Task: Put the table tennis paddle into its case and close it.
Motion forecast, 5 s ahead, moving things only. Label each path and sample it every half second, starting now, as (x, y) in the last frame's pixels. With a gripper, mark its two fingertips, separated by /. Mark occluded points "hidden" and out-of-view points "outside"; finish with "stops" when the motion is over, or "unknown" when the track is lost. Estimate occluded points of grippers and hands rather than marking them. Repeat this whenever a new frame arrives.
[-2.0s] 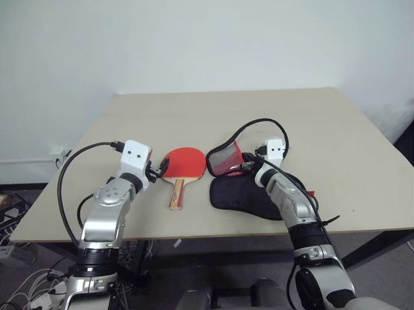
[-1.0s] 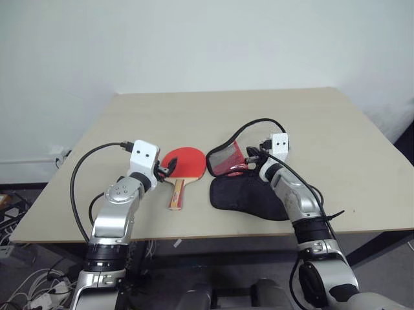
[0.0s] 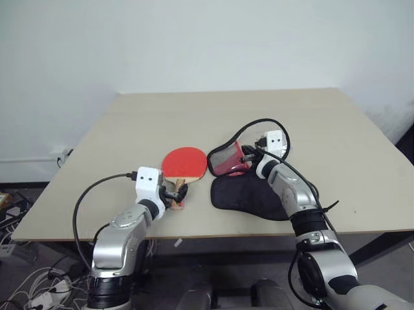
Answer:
red table tennis paddle: (184, 171) (184, 171) (184, 171) (186, 170) (190, 170) (193, 168) (184, 145) (225, 138) (261, 162) (273, 180) (272, 190)
black paddle case with clear lid: (259, 173) (259, 173) (259, 173) (262, 173) (268, 174) (270, 174) (268, 173) (267, 173) (265, 172) stops
blue-grey plush zipper charm: hidden hidden (269, 147) (272, 147) hidden hidden (278, 147) (278, 147) hidden (273, 146) (273, 146)
left gripper: (186, 185)/(177, 192) (195, 191)/(176, 188) (195, 191)/(175, 187) (193, 188)/(179, 186) (190, 187)/(182, 185) (192, 184)/(184, 183) (184, 165)/(176, 164) (212, 161)/(205, 156) (237, 179)/(231, 168) (244, 188)/(240, 177) (243, 195)/(242, 184)
right gripper: (242, 146)/(245, 152) (241, 145)/(245, 151) (246, 158)/(248, 161) (241, 166)/(243, 169) (241, 165)/(243, 168) (241, 163)/(243, 166) (245, 158)/(246, 161) (283, 120)/(285, 123) (314, 107)/(316, 111) (316, 111)/(318, 116) (318, 115)/(319, 120)

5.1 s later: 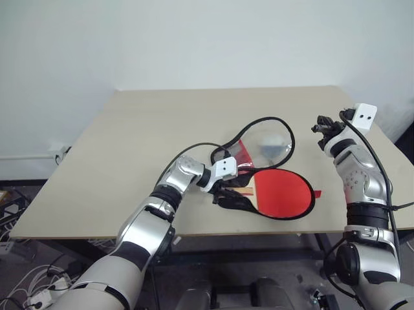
red table tennis paddle: (272, 192) (272, 192) (271, 192) (270, 192) (270, 192) (270, 192) (270, 192) (270, 191) (270, 190) (270, 190) (260, 196)
black paddle case with clear lid: (264, 172) (264, 172) (264, 172) (264, 172) (264, 172) (264, 172) (264, 172) (264, 171) (263, 171) (263, 170) (253, 175)
left gripper: (243, 196)/(242, 185) (244, 196)/(244, 183) (247, 190)/(246, 173) (242, 160)/(237, 148) (230, 179)/(226, 165) (222, 198)/(219, 182) (227, 218)/(231, 200) (232, 212)/(234, 198) (235, 209)/(235, 199) (237, 206)/(235, 200) (225, 213)/(224, 208)
right gripper: (318, 116)/(320, 121) (316, 116)/(318, 121) (311, 119)/(313, 124) (301, 127)/(303, 131) (296, 133)/(297, 137) (291, 138)/(292, 142) (291, 138)/(292, 142) (290, 139)/(292, 144) stops

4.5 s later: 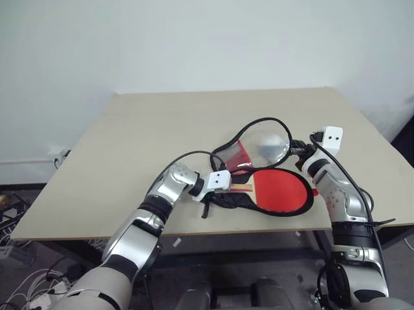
red table tennis paddle: (270, 190) (260, 196) (250, 202) (248, 203) stops
black paddle case with clear lid: (263, 170) (253, 175) (244, 180) (242, 181) (242, 181) (242, 181) (242, 181) (242, 180) (242, 180) (240, 179) (237, 178)
blue-grey plush zipper charm: (273, 146) (267, 150) (261, 154) (259, 155) stops
left gripper: (237, 206)/(235, 200) (225, 213)/(224, 208) (214, 221)/(213, 215) (211, 225)/(211, 216) (219, 211)/(218, 198) (226, 180)/(222, 167) (219, 170)/(213, 158) (217, 165)/(210, 155) (213, 162)/(205, 154) (205, 154)/(195, 148) (197, 147)/(191, 143)
right gripper: (290, 141)/(292, 145) (290, 141)/(291, 145) (289, 141)/(291, 145) (288, 139)/(289, 144) (285, 141)/(287, 145) (278, 148)/(281, 151) (269, 156)/(272, 156) (264, 164)/(267, 162) (262, 171)/(265, 168) (261, 170)/(264, 168) (258, 170)/(262, 168)

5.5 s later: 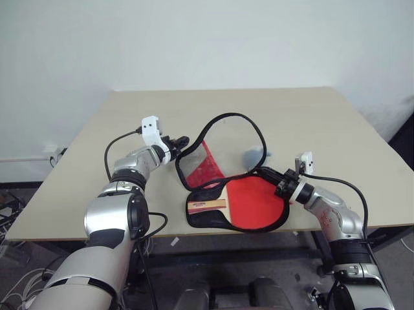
black paddle case with clear lid: (234, 177) (235, 179) (236, 181) (239, 185) (241, 192) (242, 199) (243, 205) stops
left gripper: (189, 140)/(186, 138) (200, 152)/(197, 149) (206, 163)/(203, 160) (210, 170)/(207, 166) (212, 178)/(209, 173) (207, 183)/(203, 176) (202, 187)/(197, 178) (236, 185)/(234, 169) (252, 191)/(250, 179) (254, 193)/(253, 188) (254, 194)/(252, 191)
right gripper: (256, 170)/(259, 167) (257, 171)/(262, 168) (259, 172)/(265, 168) (261, 174)/(273, 169) (271, 178)/(282, 172) (280, 185)/(290, 178) (289, 192)/(299, 183) (280, 186)/(291, 178) (281, 174)/(294, 166) (276, 168)/(289, 161) (272, 163)/(285, 156)

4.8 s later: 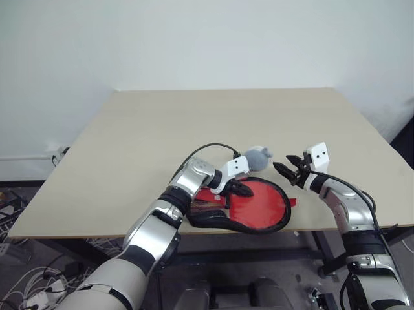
red table tennis paddle: (246, 205) (246, 205) (246, 205) (246, 205) (246, 205) (246, 205) (246, 205) (246, 205) (248, 206) (253, 208) (258, 210)
black paddle case with clear lid: (243, 205) (243, 205) (243, 205) (243, 205) (243, 205) (243, 205) (243, 205) (244, 205) (245, 206) (250, 208) (255, 210)
blue-grey plush zipper charm: (257, 159) (257, 159) (257, 159) (257, 159) (256, 159) (256, 159) (255, 160) (266, 161) (284, 166) (304, 178) (317, 193)
right gripper: (273, 163)/(286, 156) (270, 163)/(283, 156) (268, 162)/(281, 155) (264, 152)/(276, 147) (259, 147)/(273, 143) (256, 152)/(269, 147) (254, 156)/(265, 152) (269, 159)/(276, 156) (290, 165)/(295, 161) (311, 178)/(315, 174) (325, 196)/(328, 192)

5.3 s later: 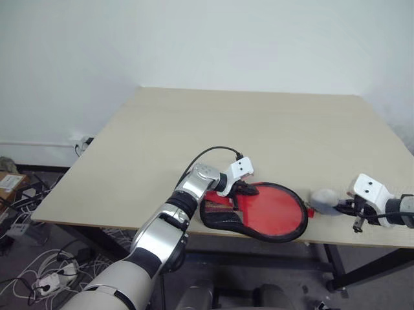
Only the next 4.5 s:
red table tennis paddle: (261, 211) (261, 211) (261, 211) (261, 211) (261, 212) (262, 212) (261, 212) (257, 211) (255, 210) (252, 209)
black paddle case with clear lid: (257, 211) (257, 212) (257, 212) (257, 212) (257, 212) (258, 212) (257, 212) (253, 211) (251, 210) (247, 209)
blue-grey plush zipper charm: (325, 201) (319, 231) (307, 255) (291, 256) (269, 252) (238, 243) (210, 229) (202, 222) (199, 219) (197, 215)
left gripper: (259, 193)/(257, 190) (259, 193)/(257, 190) (259, 193)/(257, 190) (259, 194)/(257, 191) (259, 194)/(257, 191) (260, 195)/(258, 191) (259, 195)/(257, 191) (256, 192)/(254, 189) (256, 189)/(254, 186) (237, 177)/(235, 174)
right gripper: (333, 207)/(336, 202) (324, 245)/(328, 238) (313, 271)/(318, 261) (296, 272)/(302, 262) (273, 266)/(279, 256) (238, 253)/(244, 244) (203, 234)/(209, 227) (191, 223)/(197, 218) (189, 221)/(195, 216) (195, 214)/(202, 205)

